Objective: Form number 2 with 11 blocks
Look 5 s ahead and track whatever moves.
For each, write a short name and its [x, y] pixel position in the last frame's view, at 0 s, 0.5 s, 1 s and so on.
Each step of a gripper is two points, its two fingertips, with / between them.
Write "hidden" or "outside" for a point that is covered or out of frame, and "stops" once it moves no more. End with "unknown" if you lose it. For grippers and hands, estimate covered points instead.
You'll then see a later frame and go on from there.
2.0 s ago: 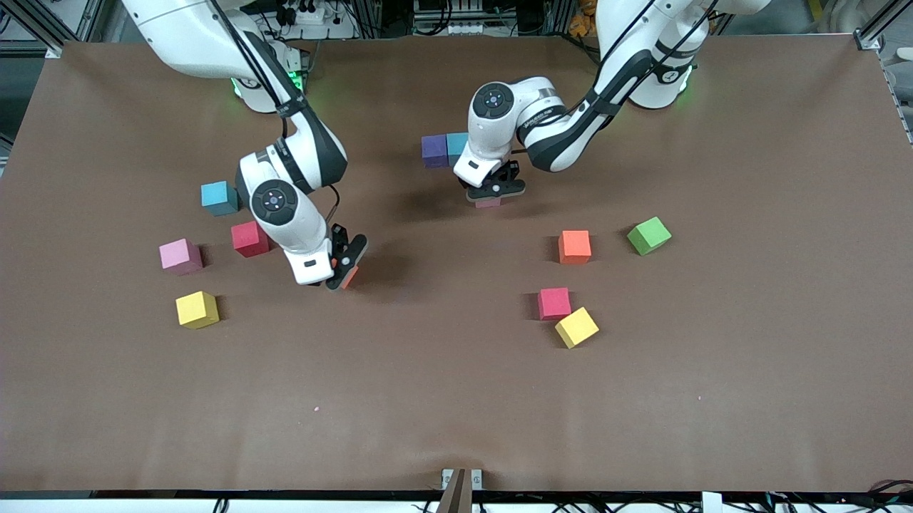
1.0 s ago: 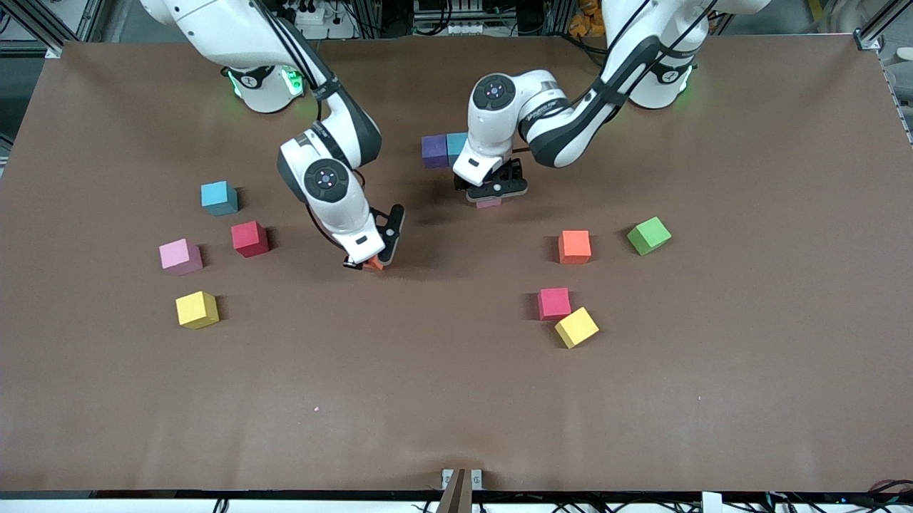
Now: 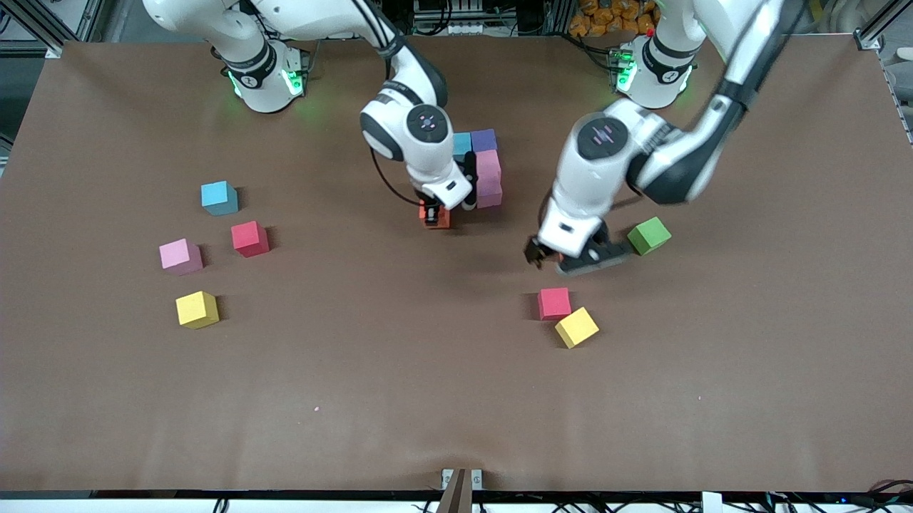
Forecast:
orange block: [435, 214] [448, 202] [455, 196] [459, 194] [462, 193] [464, 192] [464, 192] hidden [464, 192] [464, 192] hidden
orange block: hidden [575, 247] [575, 247] [575, 247] [575, 247] [575, 247] [575, 247] hidden [556, 253] [513, 251] [477, 227]
robot's left gripper: [540, 267]/[580, 255] [551, 299]/[591, 290] [540, 298]/[579, 292] [556, 283]/[595, 276] [560, 262]/[599, 257] [562, 255]/[600, 250] [560, 250]/[597, 245] [560, 247]/[586, 245] [550, 252]/[571, 248] [505, 250]/[526, 242] [471, 237]/[488, 223]
robot's right gripper: [433, 220]/[433, 201] [446, 211]/[445, 192] [454, 204]/[453, 185] [458, 202]/[457, 184] [462, 203]/[460, 184] [463, 207]/[461, 177] [456, 205]/[455, 173] [416, 234]/[424, 200] [303, 297]/[328, 265] [203, 317]/[241, 294] [175, 313]/[215, 299]

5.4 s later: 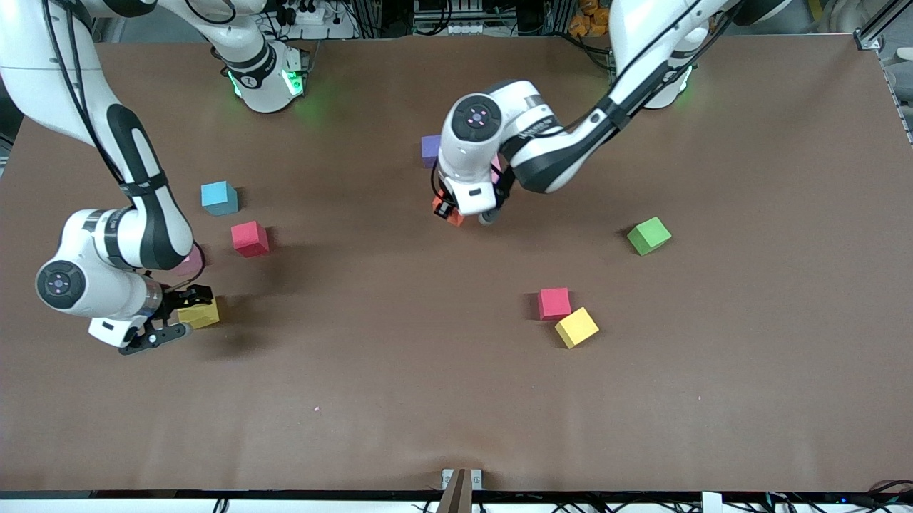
orange block: [449, 208] [440, 205] [431, 203] [428, 200] [429, 198] [433, 197] stops
robot's left gripper: [445, 212]/[456, 193] [428, 201]/[431, 181] [429, 211]/[428, 191] [427, 211]/[425, 191] [428, 206]/[426, 187] [432, 205]/[430, 186] [436, 206]/[434, 187] [437, 205]/[436, 186] [438, 204]/[436, 185] [439, 210]/[437, 178] [436, 209]/[434, 176]
robot's right gripper: [169, 314]/[207, 300] [178, 312]/[215, 299] [178, 313]/[214, 299] [180, 312]/[216, 299] [178, 319]/[214, 304] [181, 312]/[216, 297] [176, 308]/[212, 293] [172, 309]/[209, 295] [181, 308]/[211, 296] [185, 311]/[206, 302] [188, 318]/[208, 308]

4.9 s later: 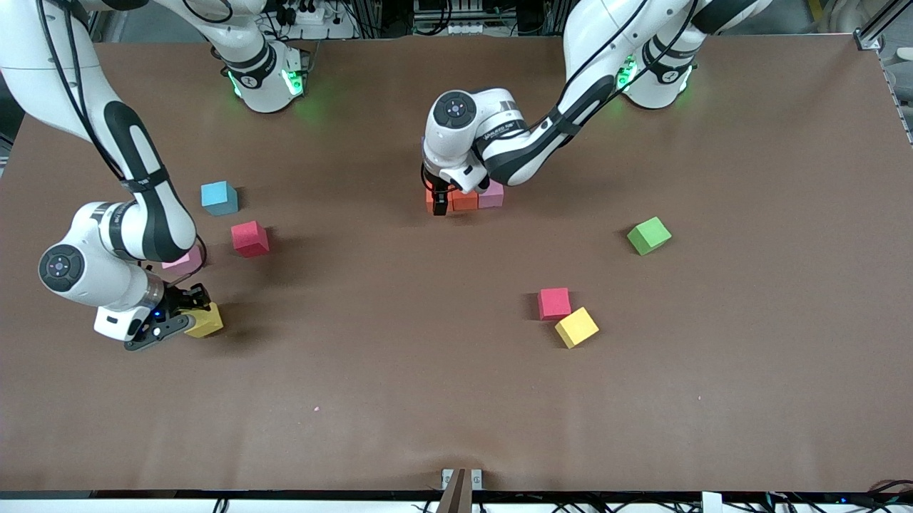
yellow block: [201, 319] [230, 323] [282, 323] [329, 302] [365, 281] [383, 268] [418, 245] [435, 232] [439, 227] stops
robot's left gripper: [436, 209]/[434, 176] [452, 224]/[451, 189] [512, 276]/[514, 238] [553, 305]/[567, 270] [592, 323]/[617, 294] [584, 330]/[611, 301] [583, 333]/[610, 306] [568, 336]/[596, 310] [564, 337]/[592, 311] [564, 336]/[590, 313] [567, 334]/[586, 318]
robot's right gripper: [186, 317]/[206, 308] [209, 323]/[227, 308] [267, 326]/[283, 309] [318, 307]/[336, 294] [349, 284]/[369, 275] [369, 273]/[388, 266] [410, 242]/[430, 239] [426, 224]/[446, 223] [428, 220]/[448, 219] stops

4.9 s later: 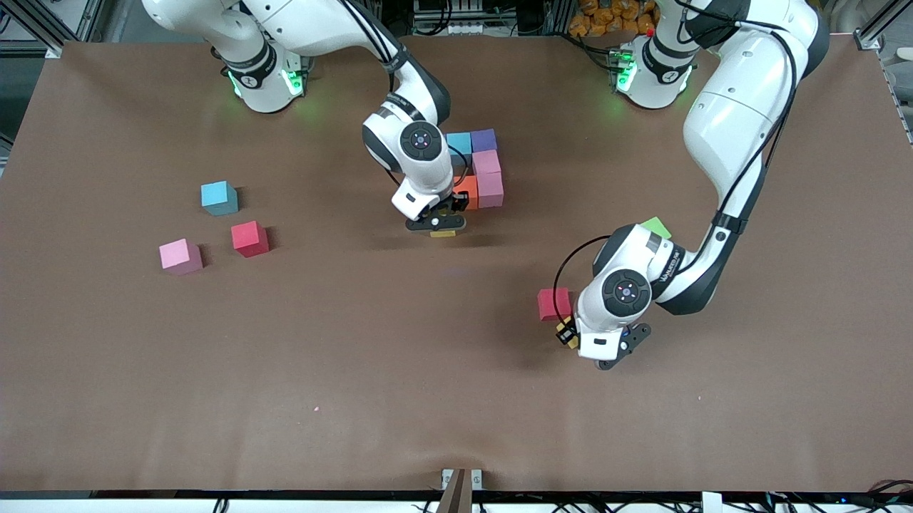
yellow block: [576, 329] [578, 332] [579, 336] [582, 339] [577, 335] [545, 322] hidden hidden [450, 253] [445, 247] [443, 243]
robot's left gripper: [567, 334]/[586, 318] [569, 336]/[587, 320] [571, 340]/[590, 324] [574, 343]/[593, 327] [568, 336]/[588, 321] [515, 309]/[538, 297] [463, 270]/[488, 263] [447, 256]/[470, 251] [436, 248]/[458, 244] [433, 243]/[455, 240] [431, 240]/[453, 236]
robot's right gripper: [431, 215]/[451, 214] [430, 214]/[450, 213] [421, 213]/[452, 211] [413, 217]/[450, 217] [389, 237]/[428, 239] [328, 268]/[367, 269] [255, 284]/[293, 278] [240, 269]/[276, 257] [226, 252]/[262, 238] [220, 246]/[255, 232] [221, 243]/[256, 230]

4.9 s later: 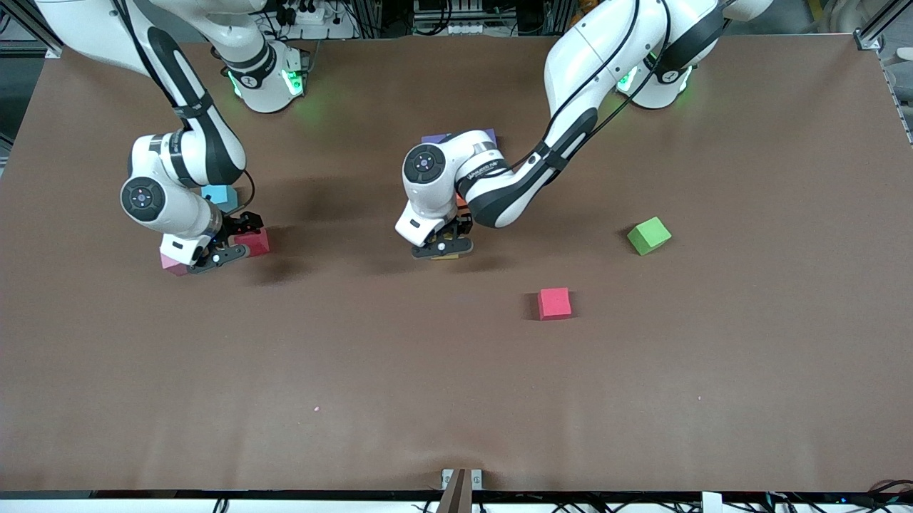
red block: [251, 238] [251, 238] [251, 238] [251, 238] [251, 238] [252, 243] [279, 263] hidden hidden hidden [480, 242]
robot's left gripper: [432, 240]/[454, 237] [430, 239]/[453, 236] [429, 240]/[452, 236] [422, 241]/[456, 236] [425, 245]/[462, 239] [455, 261]/[497, 248] [524, 293]/[566, 278] [566, 309]/[607, 299] [545, 309]/[584, 301] [540, 308]/[577, 303] [547, 307]/[572, 303]
robot's right gripper: [221, 243]/[256, 230] [223, 243]/[257, 230] [225, 243]/[260, 231] [229, 243]/[263, 231] [231, 241]/[265, 230] [239, 242]/[259, 235] [263, 264]/[284, 252] [303, 280]/[322, 265] [359, 281]/[374, 264] [426, 272]/[436, 252] [479, 245]/[483, 225]

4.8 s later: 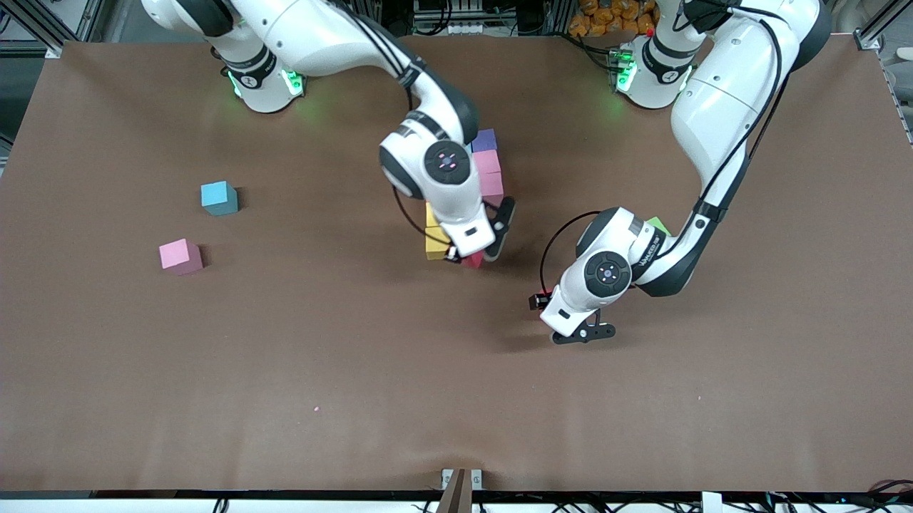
red block: [471, 251] [493, 229] [488, 233] [482, 237] [477, 238] [474, 239] stops
pinkish-red block: [553, 304] [574, 306] [589, 306] [603, 306] stops
robot's left gripper: [541, 306]/[575, 301] [562, 310]/[585, 305] [584, 308]/[609, 302] [591, 311]/[614, 303] [591, 313]/[612, 301] stops
robot's right gripper: [463, 255]/[470, 235] [491, 234]/[493, 214] [486, 237]/[487, 218] [480, 242]/[480, 223] [478, 244]/[477, 225] [471, 245]/[470, 227] stops

